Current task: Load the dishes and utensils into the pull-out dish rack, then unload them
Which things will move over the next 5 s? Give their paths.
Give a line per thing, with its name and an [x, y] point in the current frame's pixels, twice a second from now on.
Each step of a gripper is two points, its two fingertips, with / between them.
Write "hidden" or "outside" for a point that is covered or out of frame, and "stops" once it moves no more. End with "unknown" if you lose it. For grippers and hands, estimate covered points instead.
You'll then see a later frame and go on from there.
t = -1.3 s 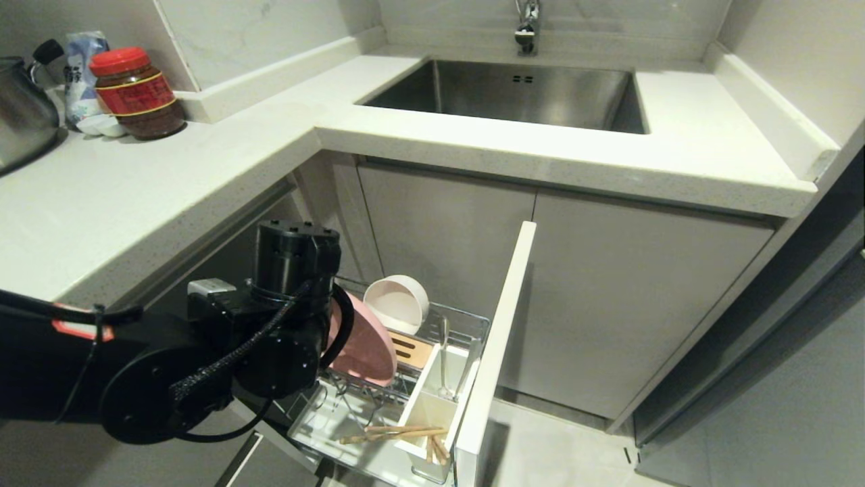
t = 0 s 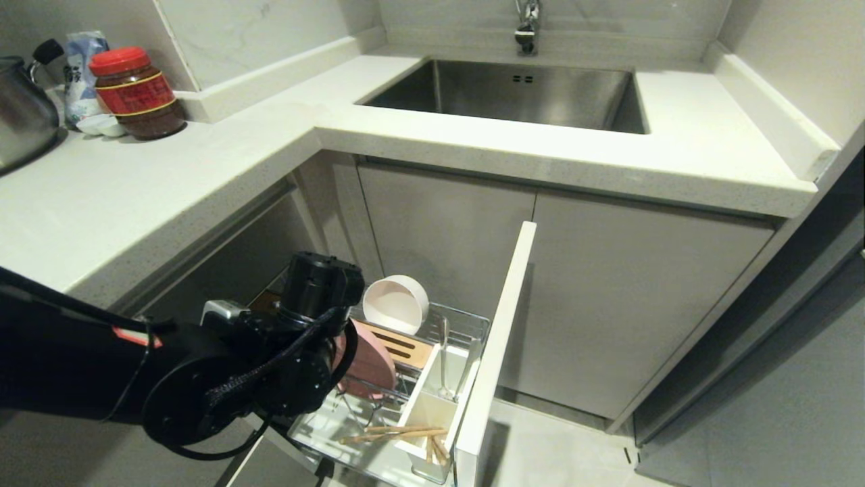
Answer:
robot's left gripper: [309, 334]/[323, 290] [290, 319]/[305, 279] [147, 138]/[147, 136] outside outside outside outside outside outside outside outside

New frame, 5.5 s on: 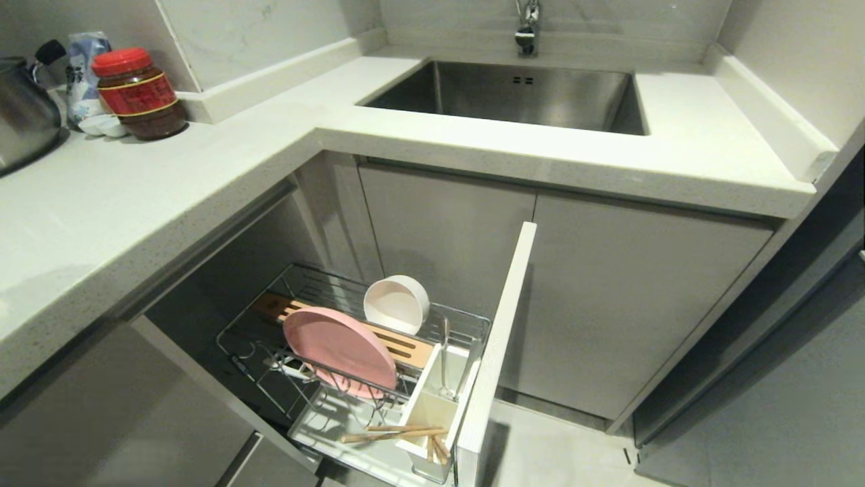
pink plate: [339, 352] [339, 352] [339, 352] [339, 352] [339, 352] [334, 350] [322, 346] [311, 332] [266, 273] [172, 156] [42, 37]
robot's left gripper: outside [112, 137]/[113, 136] [231, 247]/[233, 247] [255, 309]/[303, 287] [289, 338]/[348, 301] [314, 346]/[372, 309] [338, 338]/[354, 328] [340, 328]/[345, 324] [341, 300]/[345, 297] [271, 236]/[277, 233] outside

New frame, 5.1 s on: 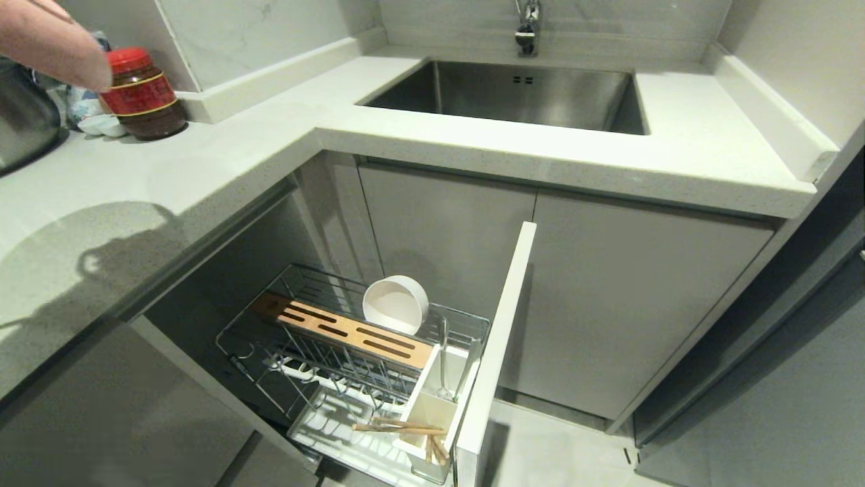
pink plate: [20, 20] hidden hidden hidden hidden [0, 193] [0, 197] [1, 202] [8, 218] stops
robot's left gripper: outside outside outside outside outside outside outside outside outside outside/[10, 154] outside/[1, 7]

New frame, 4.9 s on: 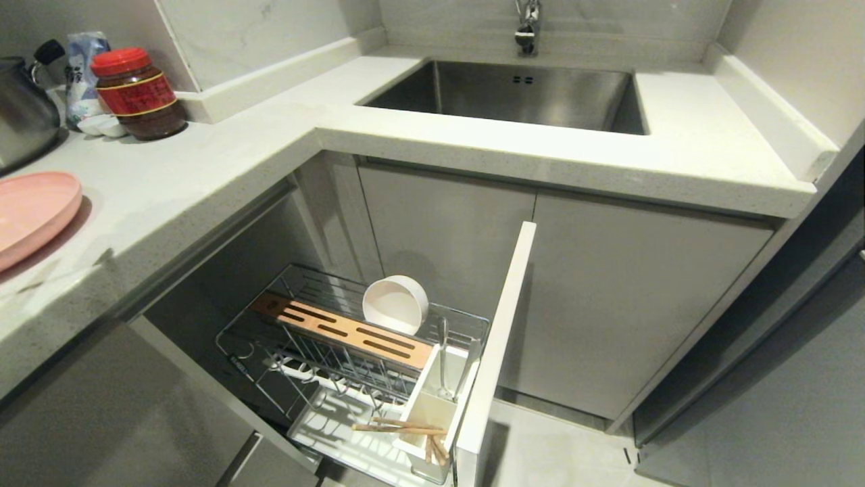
white bowl: [396, 306] [396, 306] [396, 306] [396, 306] [396, 306] [396, 306] [395, 305] [389, 302] [377, 279] [331, 208] [165, 103]
robot's left gripper: outside [148, 34]/[150, 32] [333, 180]/[334, 179] [383, 263]/[396, 257] [388, 289]/[429, 272] [392, 290]/[439, 268] [395, 293]/[433, 275] [414, 285]/[416, 285] [413, 272]/[415, 271] [384, 193]/[387, 192] [207, 34]/[209, 31]

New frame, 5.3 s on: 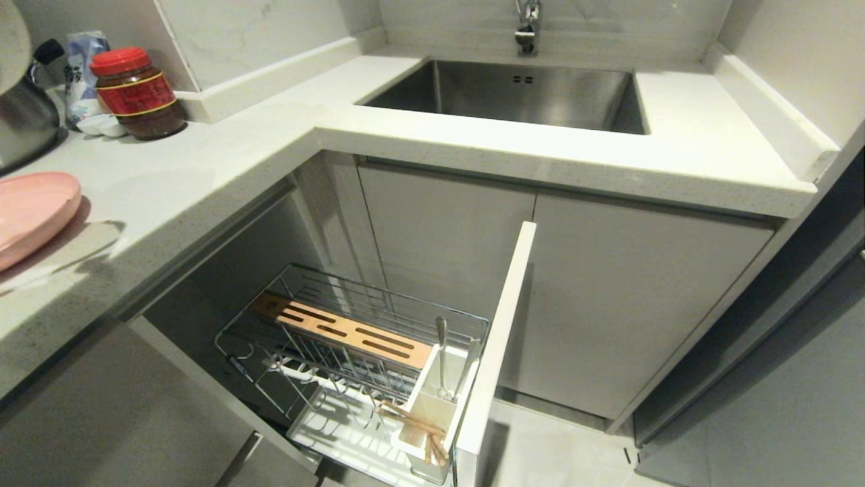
white bowl: [0, 41] hidden hidden hidden hidden hidden [3, 203] [3, 203] [3, 203] [3, 203] hidden
robot's left gripper: outside outside outside [29, 209]/[34, 209] [1, 216]/[52, 212] outside/[28, 186] outside outside [262, 151]/[263, 150] [350, 304]/[352, 304] [381, 350]/[382, 350]

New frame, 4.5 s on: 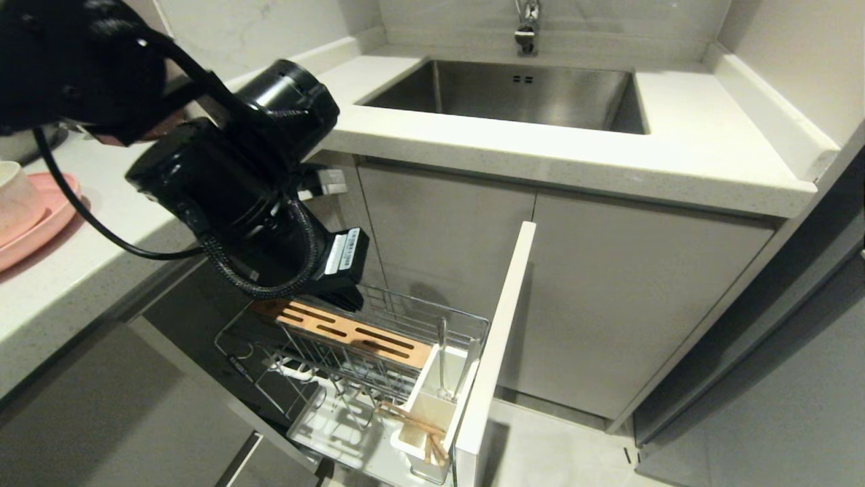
pair of wooden chopsticks: [411, 421] [411, 421] [411, 421] [411, 421] [411, 421] [411, 421] [411, 422] [406, 420] [381, 407] [332, 378] [237, 293]
robot's left gripper: [354, 308]/[355, 308] [381, 353]/[383, 353] [364, 385]/[403, 387] [357, 409]/[411, 418] [365, 424]/[425, 436] [374, 430]/[418, 439] [396, 436]/[400, 437] [393, 437]/[397, 438] [366, 431]/[370, 432] [312, 403]/[317, 405] [208, 373]/[212, 376]

